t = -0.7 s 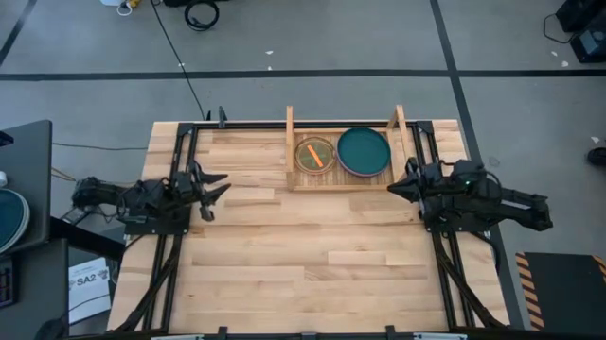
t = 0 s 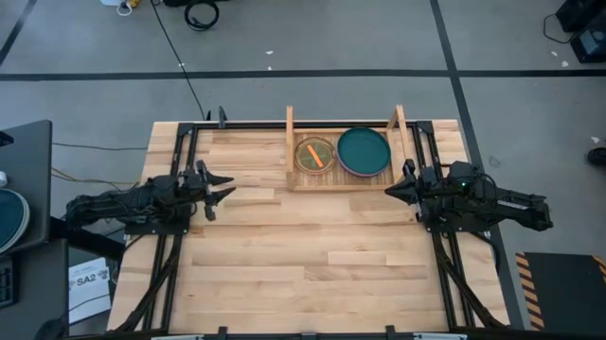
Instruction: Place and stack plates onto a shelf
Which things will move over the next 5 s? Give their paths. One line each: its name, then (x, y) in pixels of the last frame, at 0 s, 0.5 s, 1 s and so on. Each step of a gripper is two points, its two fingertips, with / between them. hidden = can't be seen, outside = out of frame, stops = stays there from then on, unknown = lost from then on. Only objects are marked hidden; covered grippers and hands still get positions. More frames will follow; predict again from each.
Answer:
robot's right gripper: (385, 192)/(385, 191) (385, 190)/(384, 189) (377, 193)/(377, 192) (373, 188)/(373, 187) (372, 189)/(373, 187) (372, 189)/(373, 187) (376, 185)/(376, 184) stops

